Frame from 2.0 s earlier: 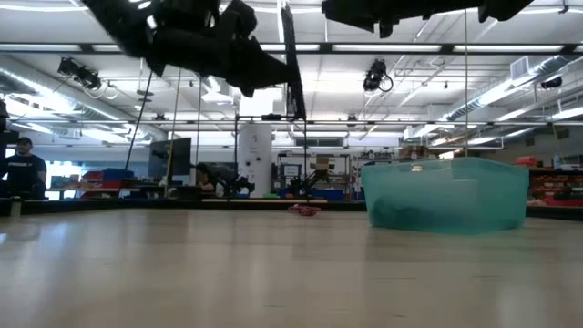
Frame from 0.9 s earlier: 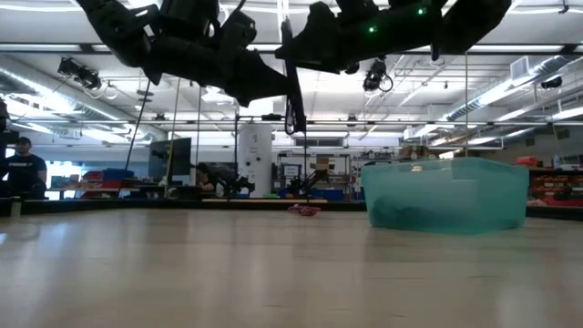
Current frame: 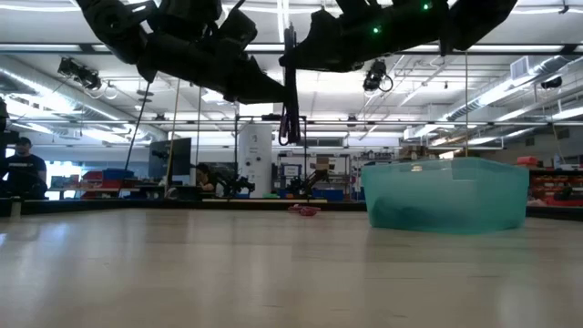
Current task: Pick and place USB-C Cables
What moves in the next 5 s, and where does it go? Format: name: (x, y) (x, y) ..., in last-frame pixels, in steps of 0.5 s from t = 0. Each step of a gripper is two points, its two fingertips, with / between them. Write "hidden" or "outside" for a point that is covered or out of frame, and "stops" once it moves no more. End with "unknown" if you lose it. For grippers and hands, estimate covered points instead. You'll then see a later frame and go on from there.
black coiled cable: (290, 87) (288, 94) (308, 100) (346, 104) (383, 108) (414, 115) (430, 145) (429, 172) (426, 187) (422, 202) (422, 202)
robot's left gripper: (294, 97)/(294, 96) (292, 104)/(292, 103) (269, 105)/(268, 105) (260, 102)/(260, 101) (258, 107)/(257, 106) (258, 107)/(257, 106) (258, 107)/(257, 106) (256, 109)/(257, 109) (253, 110)/(256, 110) (252, 133)/(255, 133) (279, 171)/(277, 175)
robot's right gripper: (281, 63)/(295, 65) (287, 73)/(288, 73) (299, 79)/(300, 78) (336, 66)/(335, 65) (368, 94)/(367, 93) (396, 93)/(394, 92) (419, 143)/(416, 142) (411, 160)/(407, 157) (427, 162)/(410, 150) (354, 100)/(348, 88) (336, 42)/(339, 32)

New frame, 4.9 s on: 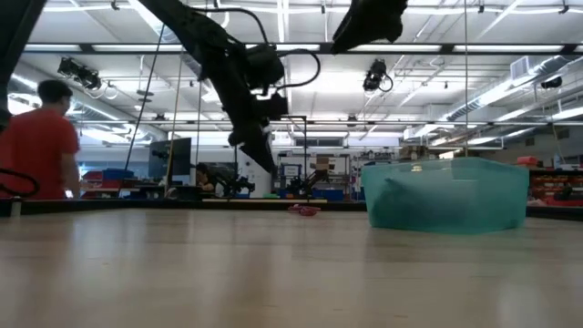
red coiled cable: (304, 210) (304, 210) (304, 210) (304, 210) (304, 210) (304, 210) (304, 210) (307, 210) (315, 201) (334, 179) (393, 126)
robot's left gripper: (272, 166)/(271, 169) (286, 179)/(283, 182) (294, 166)/(291, 169) (259, 159)/(258, 159) (258, 135)/(258, 134) (246, 140)/(246, 140) (242, 152)/(242, 152) (250, 152)/(250, 151) stops
robot's right gripper: (332, 52)/(335, 41) outside outside (356, 64)/(361, 67) (324, 131)/(333, 133) (298, 182)/(309, 181) (297, 194)/(309, 194) (298, 213)/(310, 212) (314, 218)/(314, 217) (336, 185)/(336, 185) (403, 120)/(402, 121)

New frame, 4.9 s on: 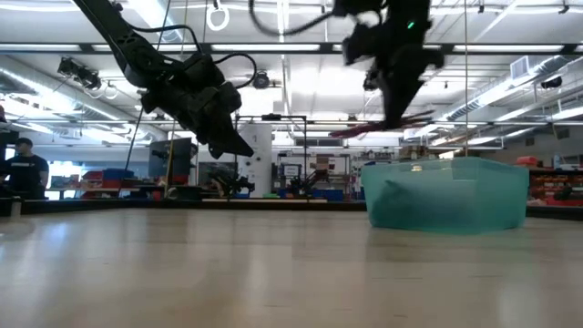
black coiled cable: (422, 202) (422, 203) (426, 210) (426, 211) (426, 211) (425, 211) (396, 211) (348, 211) (312, 210) (293, 210) (296, 210)
red coiled cable: (382, 126) (433, 136) (459, 191) (454, 199) (450, 205) (448, 205) (416, 205) (363, 204) (324, 204) (306, 204) (309, 204)
translucent teal plastic bin: (445, 195) (445, 195) (445, 195) (445, 195) (445, 195) (443, 195) (410, 195) (356, 194) (317, 194) (299, 194) (302, 194)
robot's left gripper: (252, 153)/(251, 153) (262, 144)/(261, 143) (264, 141)/(263, 141) (263, 143)/(262, 142) (259, 146)/(259, 146) (258, 148)/(258, 147) (258, 148)/(258, 147) (258, 148)/(257, 147) (240, 135)/(240, 134) (231, 128)/(231, 127) (230, 129)/(230, 128)
robot's right gripper: (388, 129)/(388, 129) (452, 136)/(451, 136) (471, 186)/(462, 185) (429, 156)/(410, 151) (403, 165)/(390, 162) (409, 182)/(396, 179) (396, 188)/(395, 188) (351, 178)/(351, 178) (310, 186)/(310, 186) (306, 189)/(306, 189) (312, 192)/(312, 192)

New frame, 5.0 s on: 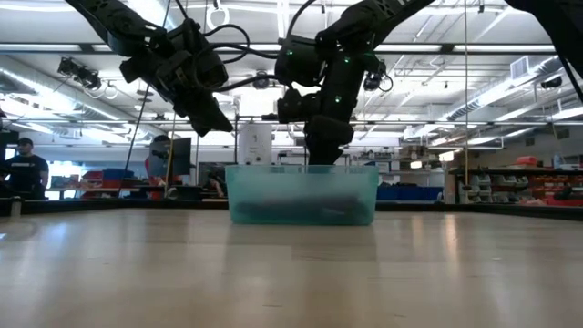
robot's left gripper: (230, 129)/(230, 128) (230, 129)/(230, 128) (230, 129)/(230, 128) (230, 129)/(230, 128) (230, 129)/(230, 128) (231, 129)/(230, 128) (230, 129)/(230, 128) (240, 108)/(239, 108) (211, 74)/(211, 74) (188, 58)/(187, 58) (165, 64)/(164, 64)
robot's right gripper: (312, 192)/(312, 192) (323, 197)/(322, 196) (326, 162)/(323, 161) (348, 183)/(343, 179) (346, 182)/(341, 178) (346, 182)/(341, 179) (345, 180)/(341, 176) (325, 138)/(323, 138) (350, 68)/(349, 76) (433, 91)/(432, 103) (475, 81)/(467, 95)

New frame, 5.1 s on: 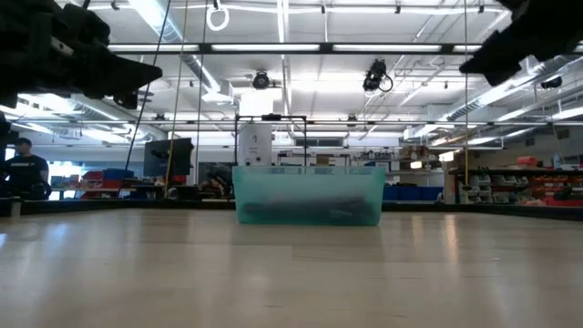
robot's left gripper: (162, 73)/(162, 73) (151, 87)/(151, 86) (147, 90)/(147, 90) (137, 81)/(137, 81) (127, 66)/(127, 66) (146, 90)/(145, 90) stops
robot's right gripper: (474, 61)/(461, 74) (472, 80)/(471, 81) (477, 95)/(477, 95) (476, 90)/(476, 90) (491, 67)/(491, 67) (476, 75)/(475, 76) stops

